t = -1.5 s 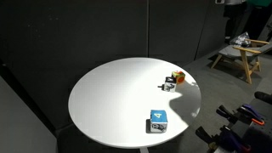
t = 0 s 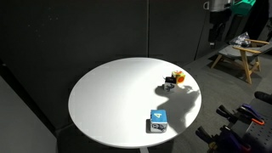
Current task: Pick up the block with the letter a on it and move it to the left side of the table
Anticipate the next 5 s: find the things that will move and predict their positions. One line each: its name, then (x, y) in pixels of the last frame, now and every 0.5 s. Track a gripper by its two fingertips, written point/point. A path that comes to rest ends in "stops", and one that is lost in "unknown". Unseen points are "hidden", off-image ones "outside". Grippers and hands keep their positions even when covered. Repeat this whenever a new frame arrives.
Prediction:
gripper: (220, 41)/(214, 48) (208, 50)/(198, 56) (195, 55)/(183, 59) (190, 58)/(177, 59) (190, 59)/(177, 60) (190, 62)/(176, 63) (185, 69)/(171, 69) (179, 71)/(165, 71) (177, 72)/(164, 72) (178, 76)/(165, 75) (178, 79)/(166, 78)

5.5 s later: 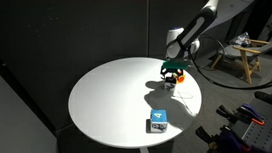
black and white letter A block: (170, 84) (170, 84) (170, 84) (170, 85) (170, 84) (171, 83) (173, 81) (174, 79) (176, 77) stops
gripper: (177, 79)/(165, 79) (177, 80)/(165, 79) (177, 81)/(165, 80) (177, 81)/(166, 81) (173, 82)/(168, 81) (173, 81)/(171, 81) (175, 77)/(172, 78) (176, 75)/(174, 76) (178, 73)/(176, 74) stops

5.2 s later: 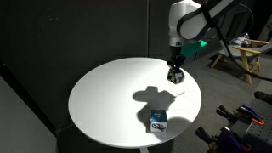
black and white letter A block: (176, 76) (169, 76) (166, 76) (165, 78) (167, 82) (169, 88) (170, 93) (172, 97) (177, 102) (185, 107) (186, 107)
gripper: (178, 72)/(176, 73) (171, 72)/(170, 73) (167, 72)/(166, 73) (166, 73)/(166, 74) (168, 77)/(168, 79) (170, 84)/(170, 86) (171, 89)/(171, 91) (172, 94)/(173, 96) (171, 90)/(175, 99) (171, 86)/(176, 98) (174, 81)/(175, 92)

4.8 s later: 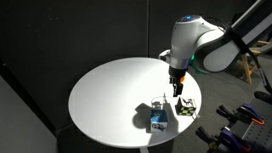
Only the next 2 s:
gripper: (172, 83)/(175, 95) (177, 76)/(175, 87) (186, 71)/(178, 80) (192, 70)/(182, 78) (192, 65)/(182, 72)

